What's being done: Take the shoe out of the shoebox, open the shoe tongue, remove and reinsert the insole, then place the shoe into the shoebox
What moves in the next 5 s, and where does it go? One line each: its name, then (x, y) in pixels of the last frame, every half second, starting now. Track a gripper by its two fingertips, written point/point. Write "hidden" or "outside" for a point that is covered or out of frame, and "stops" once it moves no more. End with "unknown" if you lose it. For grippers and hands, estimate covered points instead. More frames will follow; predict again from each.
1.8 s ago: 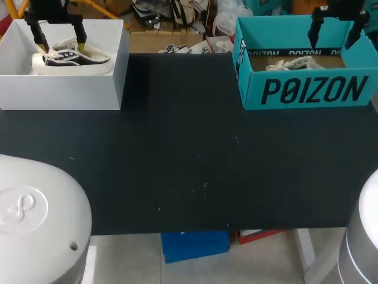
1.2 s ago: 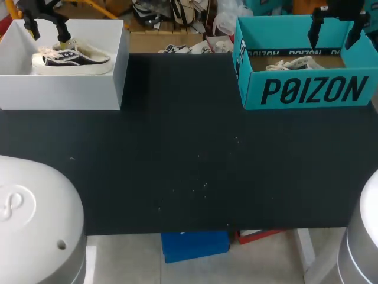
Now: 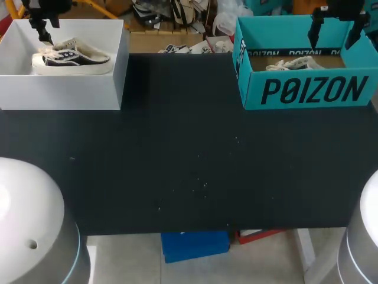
black and white canvas sneaker: (72, 59) (72, 59) (72, 59) (72, 59) (73, 55) (72, 37) (84, 20) (120, 25) (142, 73) (156, 113) (166, 125)
robot's left gripper: (57, 27)/(52, 43) (60, 40)/(55, 55) (68, 52)/(64, 63) (69, 62)/(66, 70) (72, 63)/(72, 63) (68, 43)/(68, 44) (80, 21)/(80, 21) (124, 28)/(124, 29) (145, 80)/(145, 81) (158, 125)/(158, 126) (175, 138)/(175, 139)

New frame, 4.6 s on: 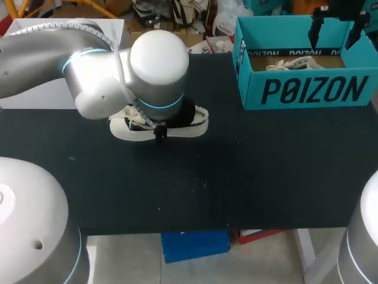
black and white canvas sneaker: (159, 121) (168, 126) (177, 132) (182, 135) stops
robot's left gripper: (160, 129)/(160, 130) (178, 140)/(178, 141) (192, 123)/(191, 137) (170, 102)/(167, 127) (152, 97)/(149, 123) (151, 88)/(148, 114) (146, 95)/(142, 119) (144, 107)/(140, 132) (142, 116)/(139, 141) stops
robot's right gripper: (314, 49)/(344, 48) (314, 49)/(344, 48) (314, 49)/(344, 48) (314, 49)/(344, 48) (314, 49)/(344, 48) (314, 49)/(344, 48) (314, 49)/(344, 48) (314, 49)/(344, 48) (306, 45)/(335, 43) (305, 52)/(327, 40) (302, 64)/(310, 45)

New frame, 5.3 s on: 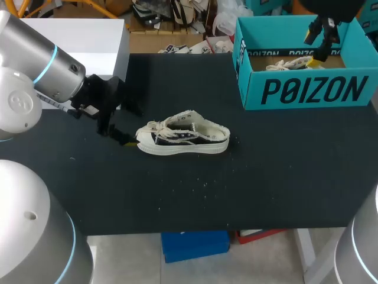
robot's right gripper: (309, 67)/(307, 47) (317, 72)/(299, 53) (288, 96)/(277, 74) (283, 103)/(274, 78) (253, 124)/(249, 100) (236, 139)/(236, 116) (224, 143)/(224, 121) (217, 144)/(218, 123) (212, 148)/(214, 128) (210, 152)/(212, 133) (210, 151)/(212, 133)

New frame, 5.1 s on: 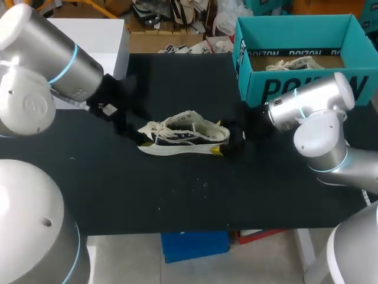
robot's left gripper: (148, 119)/(152, 142) (161, 122)/(171, 142) (158, 125)/(176, 138) (155, 129)/(181, 133) (159, 124)/(189, 123) (170, 123)/(198, 126) (171, 124)/(198, 130) (173, 126)/(192, 132) (182, 129)/(183, 129) (178, 122)/(179, 122) (163, 118)/(164, 118)

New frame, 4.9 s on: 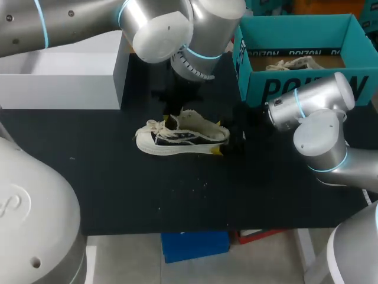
robot's left gripper: (165, 118)/(166, 118) (155, 124)/(155, 124) (136, 125)/(154, 125) (124, 127)/(153, 126) (116, 133)/(145, 131) (115, 134)/(144, 132) (122, 117)/(153, 119) (153, 109)/(161, 112) (171, 108)/(171, 108) (174, 109)/(174, 109) (175, 113)/(175, 113)

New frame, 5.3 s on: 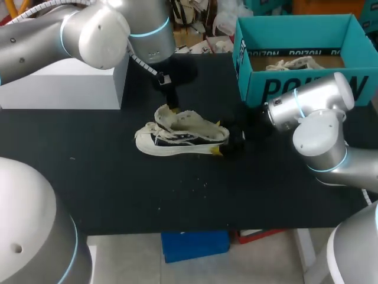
robot's left gripper: (178, 113)/(178, 113) (186, 122)/(186, 122) (188, 133)/(188, 133) (191, 137)/(191, 137) (190, 139)/(190, 139) (191, 138)/(191, 138) (191, 144)/(191, 144) (193, 148)/(193, 148) (194, 143)/(193, 148) (193, 144)/(193, 149) (186, 141)/(187, 147)

